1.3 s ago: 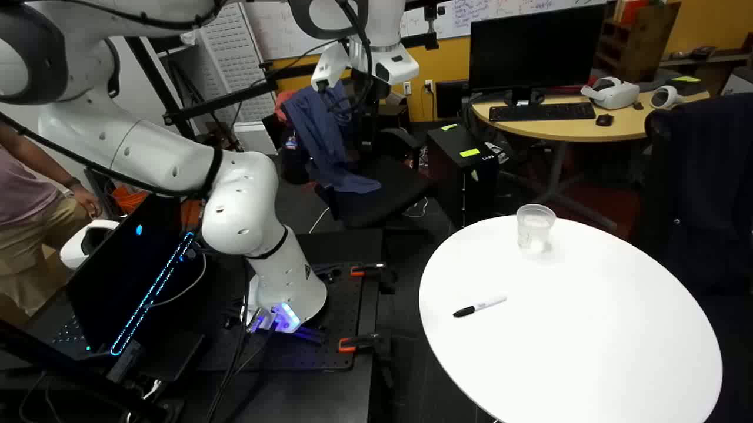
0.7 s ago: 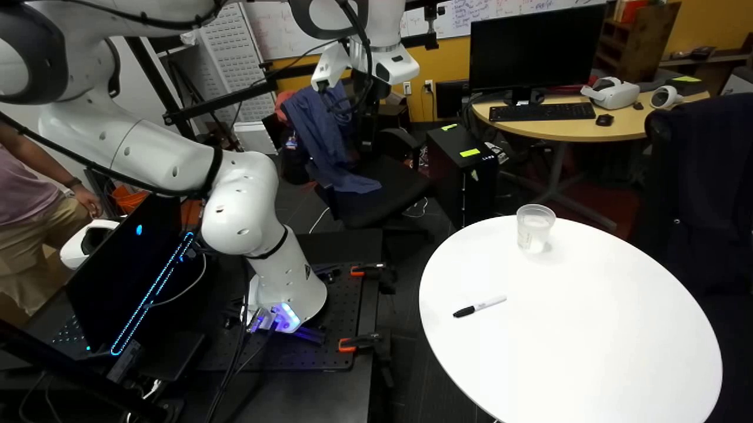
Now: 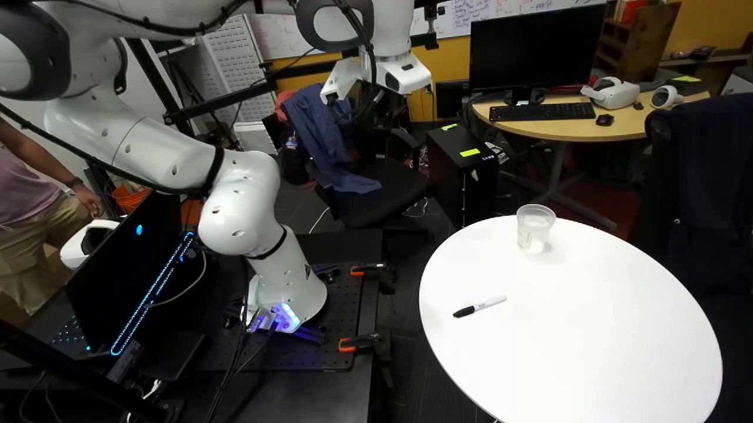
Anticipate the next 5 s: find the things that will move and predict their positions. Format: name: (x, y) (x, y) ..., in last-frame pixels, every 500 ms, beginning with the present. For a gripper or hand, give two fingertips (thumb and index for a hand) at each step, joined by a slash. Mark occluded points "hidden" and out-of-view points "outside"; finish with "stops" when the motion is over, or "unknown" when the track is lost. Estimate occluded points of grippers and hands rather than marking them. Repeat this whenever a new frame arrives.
hand on the right: (95, 196)/(99, 216) (98, 193)/(101, 213) (101, 190)/(104, 209) (104, 187)/(106, 205) (105, 183)/(108, 201) (106, 186)/(109, 204) stops
gripper: (384, 164)/(387, 140) (400, 191)/(402, 168) (410, 220)/(411, 196) (422, 242)/(423, 216) (431, 261)/(433, 234) (441, 277)/(444, 249) (446, 279)/(448, 251) (447, 283)/(448, 255) (459, 296)/(453, 269) (476, 308)/(466, 279) (481, 312)/(468, 283)

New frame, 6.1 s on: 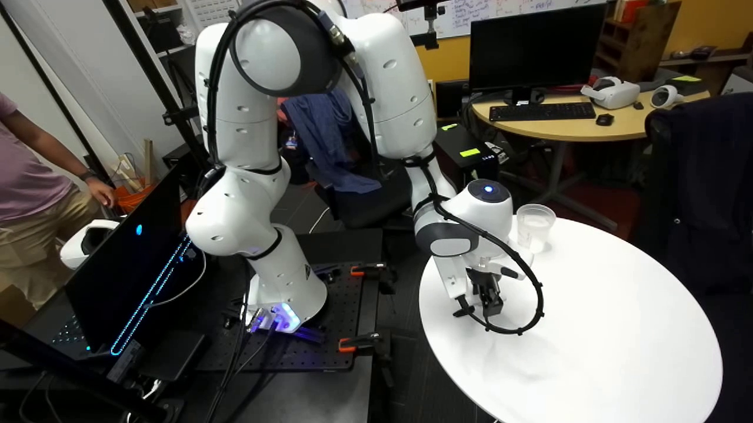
white marker with black cap: (480, 307) (480, 306) (481, 298) (483, 280) (490, 266) (501, 256) (512, 246) (521, 236) (528, 227) (536, 217) (544, 208)
hand on the left: outside outside outside outside outside outside (2, 136)/(8, 153) (10, 132)/(17, 147) (19, 127)/(29, 138) (28, 124)/(39, 134) (34, 128)/(45, 137)
gripper: (488, 315)/(477, 294) (488, 310)/(486, 305) (487, 306)/(485, 302) (489, 285)/(487, 281) (495, 269)/(495, 264) (509, 262)/(509, 258) (520, 250)/(521, 247) (528, 242)/(529, 239) (536, 236)/(537, 234) (541, 218)/(543, 217) (549, 209)/(550, 208)

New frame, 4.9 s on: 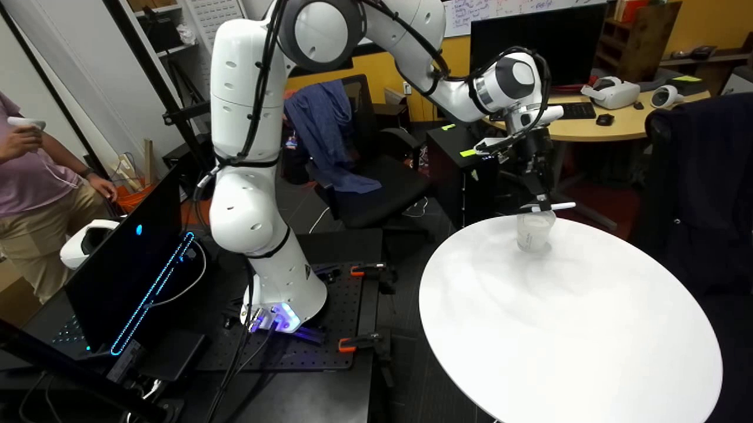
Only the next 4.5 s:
white marker with black cap: (542, 208) (551, 208) (559, 204) (554, 210) (542, 222) (533, 233) stops
hand on the right: (112, 183)/(115, 199) (113, 183)/(116, 198) (114, 182)/(117, 197) (114, 182)/(118, 196) (115, 181)/(119, 196) (114, 182)/(119, 197) (109, 186)/(111, 203) (104, 191)/(104, 209) (96, 194)/(96, 213) (92, 196)/(92, 215)
gripper: (547, 210)/(549, 209) (555, 209)/(557, 209) (563, 206)/(565, 205) (568, 203)/(569, 201) (567, 207)/(569, 204) (566, 205)/(572, 197) (558, 204)/(568, 195) (550, 219)/(566, 205) (541, 249)/(555, 226) (528, 259)/(534, 232)

